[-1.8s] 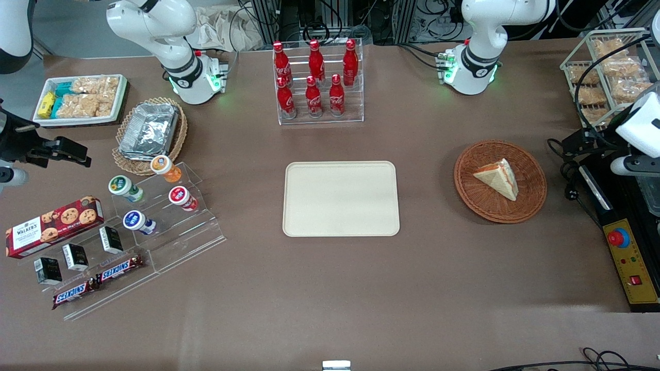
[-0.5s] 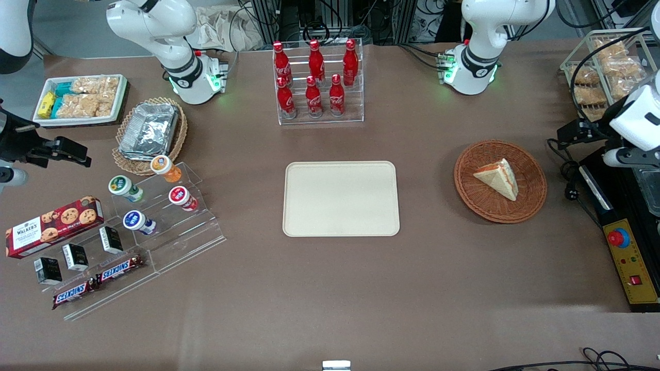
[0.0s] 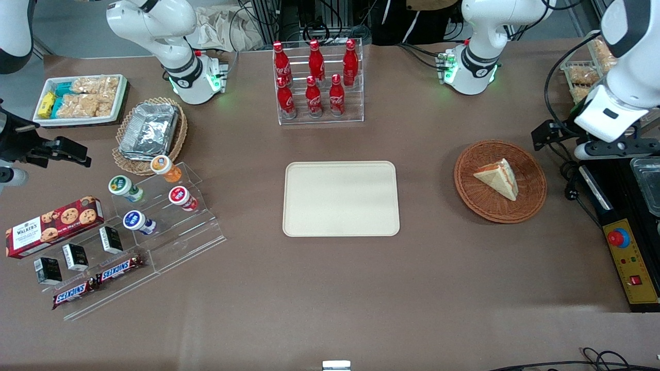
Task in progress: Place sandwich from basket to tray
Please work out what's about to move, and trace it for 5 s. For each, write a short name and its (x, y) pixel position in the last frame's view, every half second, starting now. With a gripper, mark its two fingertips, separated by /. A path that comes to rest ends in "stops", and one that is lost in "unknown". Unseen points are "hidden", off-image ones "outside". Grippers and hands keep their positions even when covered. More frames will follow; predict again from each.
triangular sandwich: (499, 178) (499, 178) (499, 178) (499, 178) (499, 178) (500, 179) (501, 181) (510, 177) (526, 167) (530, 161) (485, 163)
gripper: (536, 147)/(575, 145) (522, 146)/(555, 139) (509, 157)/(535, 143) (498, 168)/(516, 149) (491, 178)/(504, 157) (487, 183)/(497, 163) (490, 180)/(494, 171) (497, 174)/(502, 165) (515, 160)/(523, 150) (522, 151)/(532, 143) (478, 145)/(488, 142)

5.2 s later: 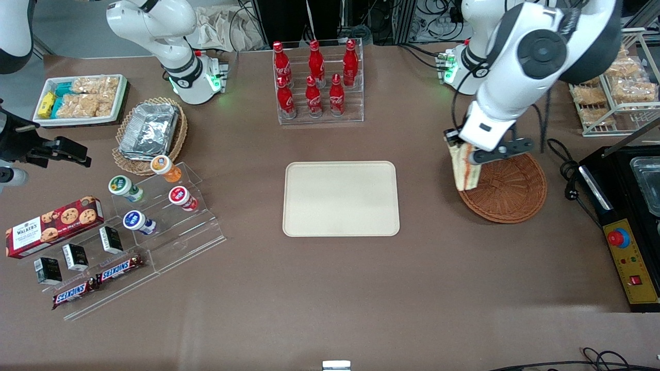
triangular sandwich: (464, 164) (416, 174) (391, 183) (388, 186) (384, 189) stops
gripper: (457, 146)/(467, 144) (409, 154)/(418, 152) (385, 166)/(394, 164) (377, 175)/(385, 173) (379, 176)/(387, 175) (377, 178)/(394, 176) (372, 180)/(398, 176) (378, 175)/(407, 167) (425, 161)/(458, 155) (451, 157)/(486, 151) (493, 161)/(530, 159)

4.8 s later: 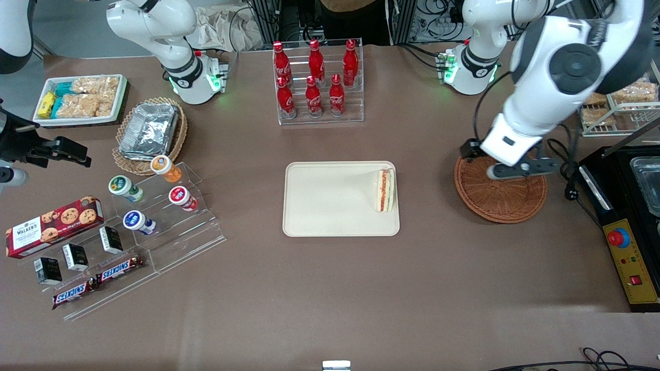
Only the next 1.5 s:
gripper: (470, 160)/(506, 155) (530, 158)/(569, 158) (564, 149)/(608, 152) (565, 150)/(609, 153)

